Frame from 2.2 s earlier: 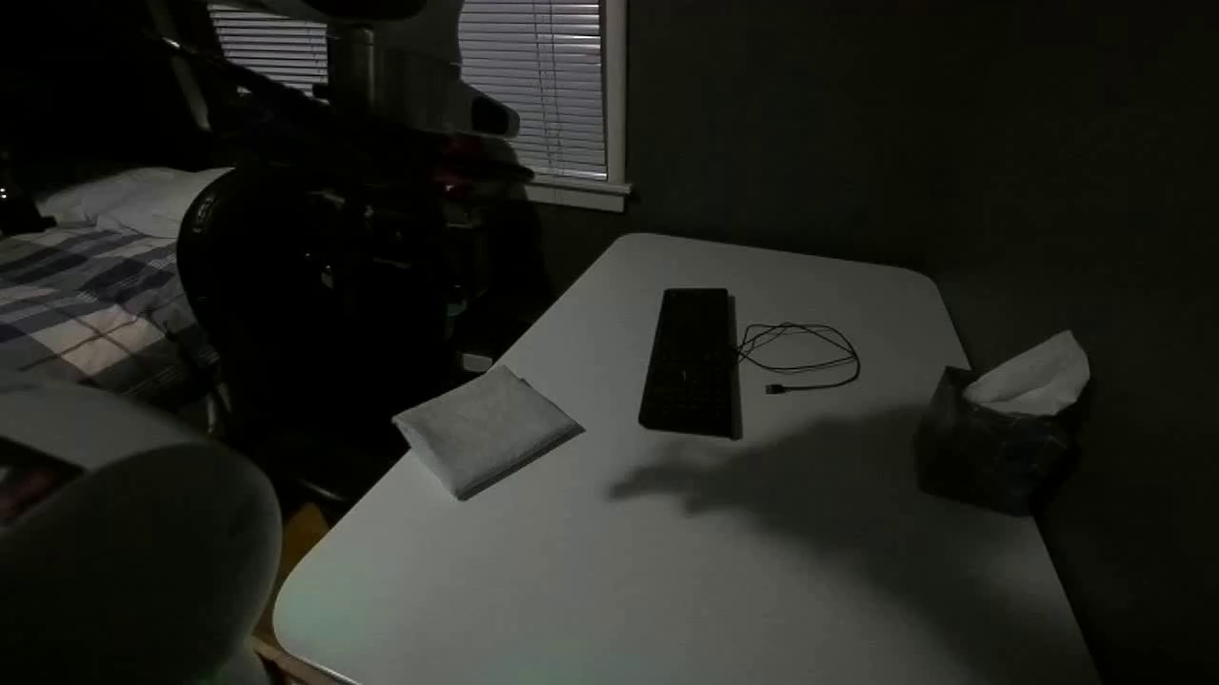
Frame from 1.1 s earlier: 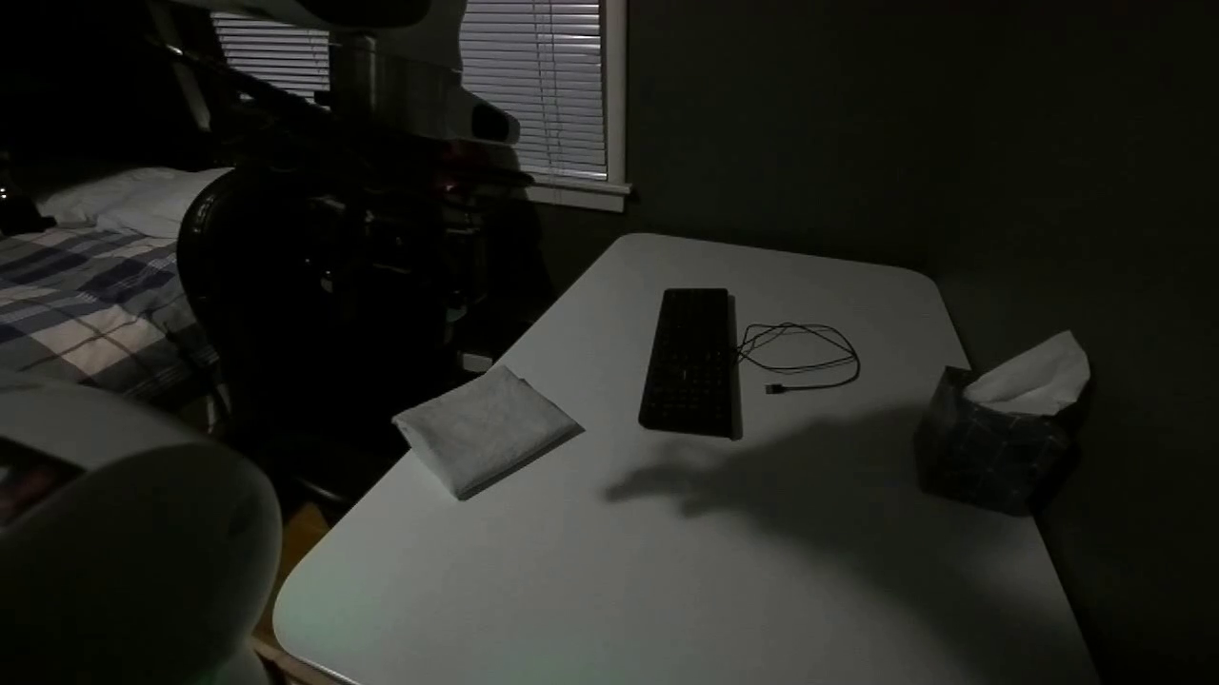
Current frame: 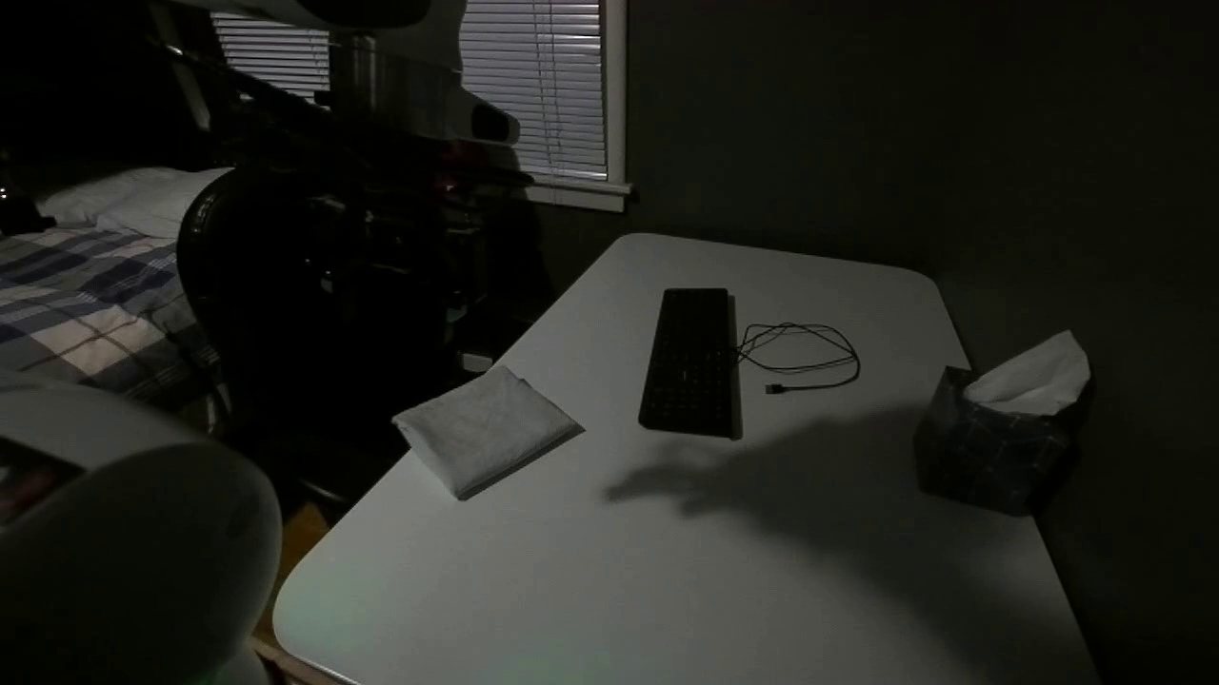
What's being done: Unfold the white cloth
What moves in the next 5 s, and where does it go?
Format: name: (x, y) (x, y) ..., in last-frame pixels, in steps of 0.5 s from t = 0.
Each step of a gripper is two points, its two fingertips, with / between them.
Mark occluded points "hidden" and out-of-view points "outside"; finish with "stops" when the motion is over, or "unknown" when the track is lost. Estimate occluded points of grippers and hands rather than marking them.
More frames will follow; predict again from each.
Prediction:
gripper: (443, 343)/(351, 323) (452, 335)/(368, 312) (452, 349)/(393, 324) (450, 347)/(393, 324) (444, 347)/(390, 323) (410, 354)/(383, 327) (467, 350)/(450, 322) (497, 358)/(474, 344) (516, 359)/(490, 350) (524, 370)/(502, 363) (525, 379)/(508, 373)

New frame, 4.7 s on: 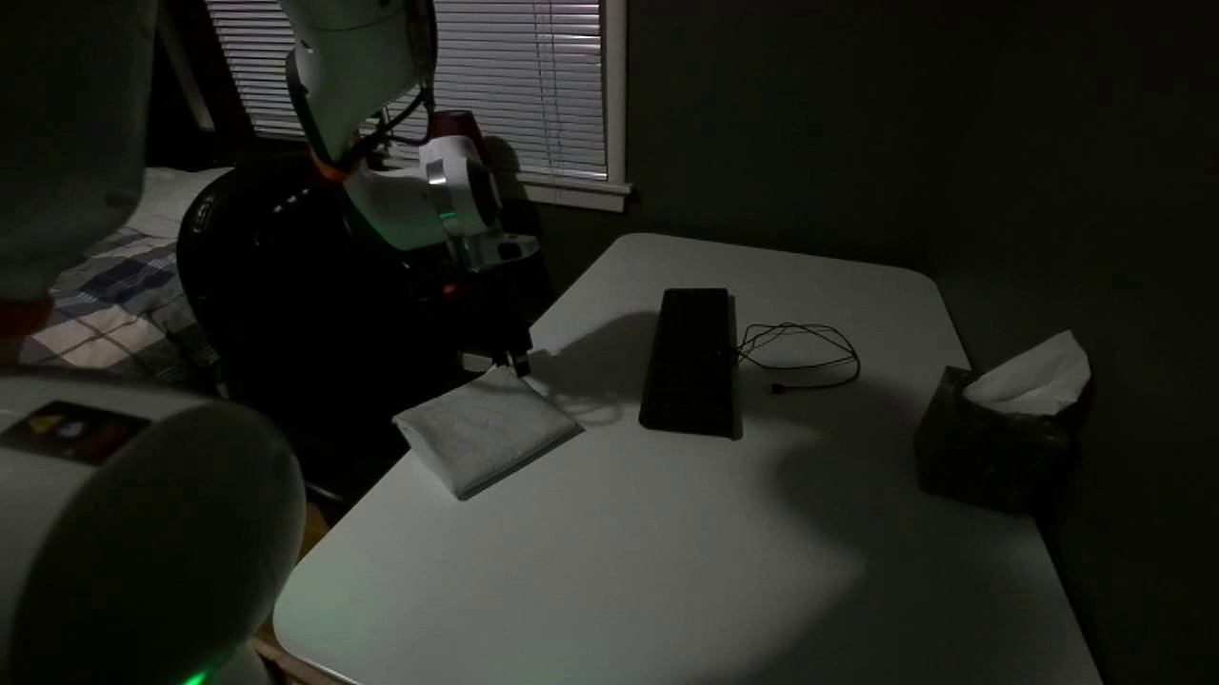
white cloth: (486, 430) (486, 430) (481, 434) (488, 417) (498, 391) (532, 397) (549, 409) (553, 425) (556, 446) (559, 466) (560, 470)
gripper: (525, 374)/(505, 367) (523, 381)/(509, 376) (510, 380)/(509, 379) (505, 340)/(504, 340) (528, 310)/(527, 311) (578, 325)/(577, 326) (587, 347)/(586, 348) (596, 401)/(595, 401) (620, 448)/(614, 452) (600, 422)/(579, 434) (529, 405)/(518, 402)

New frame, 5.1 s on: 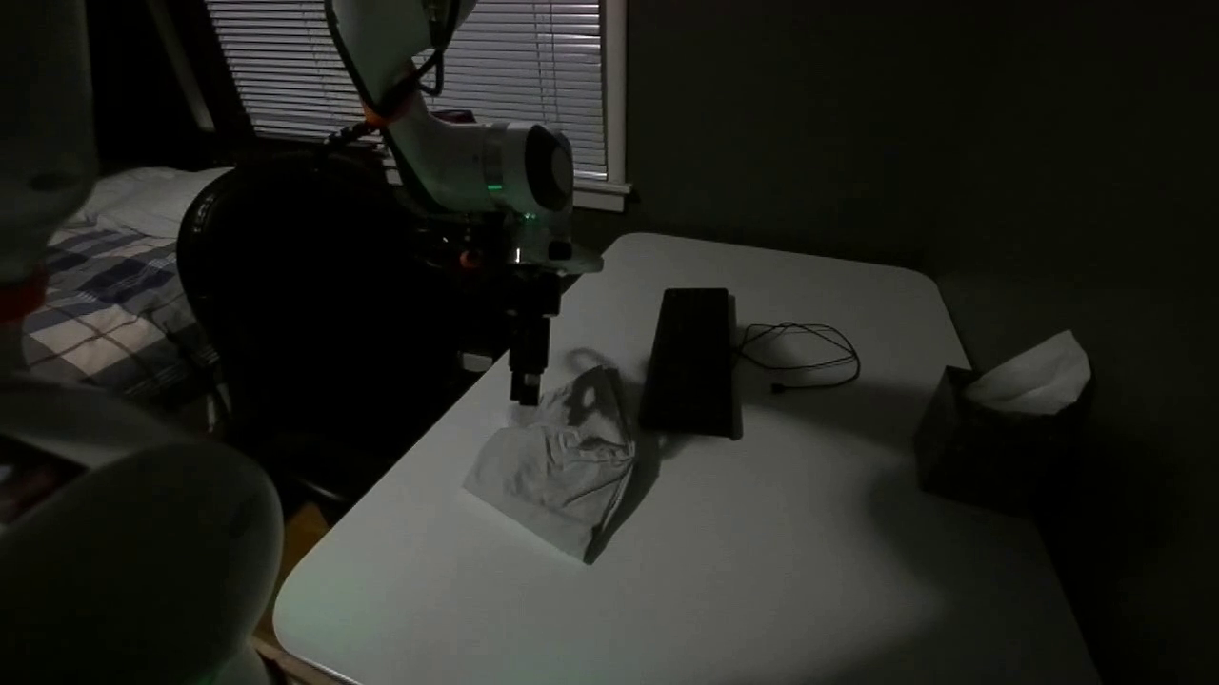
white cloth: (560, 470) (560, 470) (555, 461) (550, 452) (547, 435) (566, 371) (587, 324) (608, 376) (611, 396) stops
gripper: (531, 406)/(520, 402) (534, 407)/(528, 402) (552, 436)/(558, 427) (554, 452)/(558, 448) (540, 400)/(541, 399) (552, 301)/(552, 301) (580, 283)/(579, 283) (604, 317)/(600, 316) (599, 333)/(591, 330) (581, 369)/(580, 359) (585, 391)/(584, 379)

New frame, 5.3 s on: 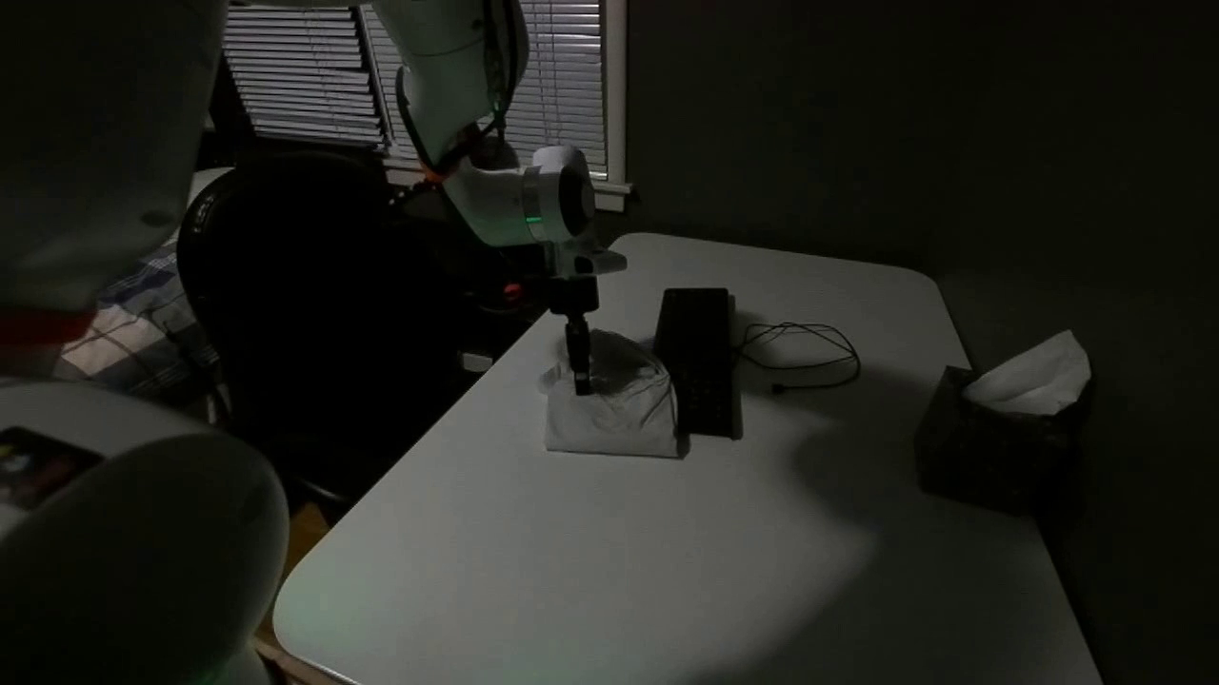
white cloth: (611, 396) (609, 396) (604, 395) (593, 377) (590, 378) (588, 413) (582, 462) (581, 478) stops
gripper: (585, 393)/(584, 382) (585, 391)/(584, 388) (577, 370)/(577, 370) (566, 346)/(565, 346) (545, 341)/(545, 341) (544, 439)/(544, 438) (539, 491)/(547, 484) (537, 413)/(544, 398) (569, 422)/(574, 400) (587, 448)/(592, 426) (597, 453)/(599, 442)

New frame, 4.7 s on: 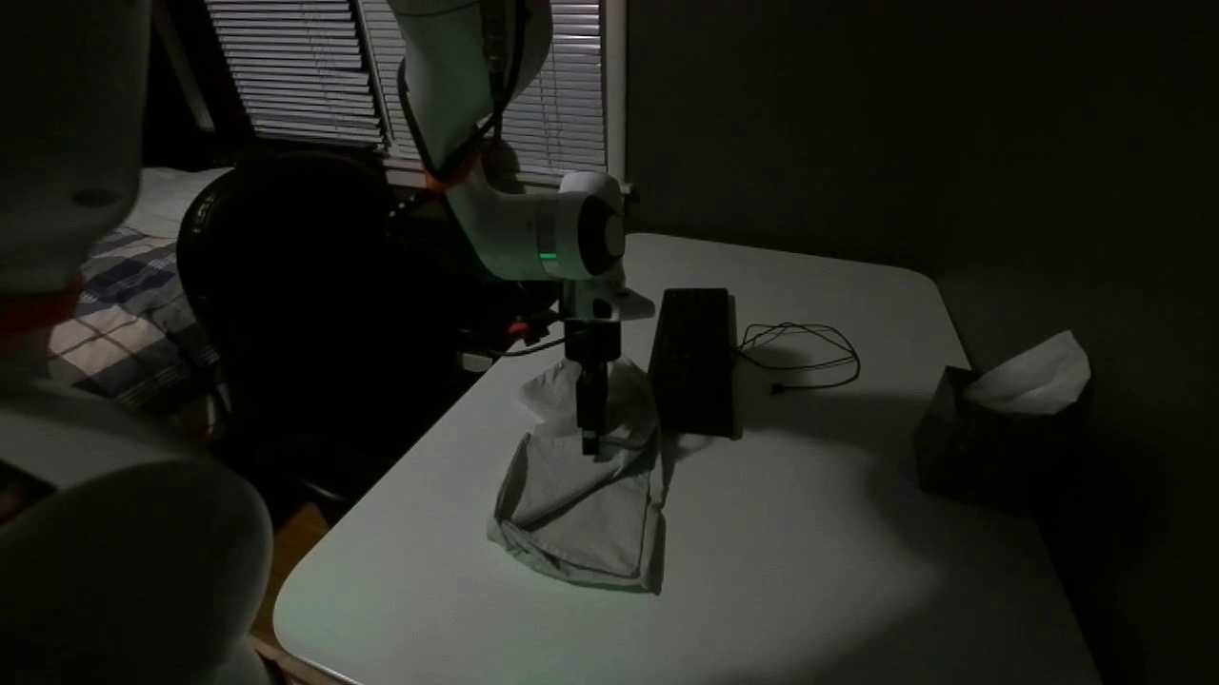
white cloth: (583, 479) (583, 478) (583, 476) (588, 423) (527, 302) (458, 220) (446, 204) (488, 269) (546, 364) (576, 401) (597, 403)
gripper: (593, 453)/(597, 435) (598, 452)/(599, 447) (578, 422)/(579, 422) (556, 303)/(556, 303) (514, 139)/(514, 139) outside outside (500, 99)/(500, 99) (585, 295)/(585, 294) (635, 378)/(635, 378) (711, 369)/(711, 369)

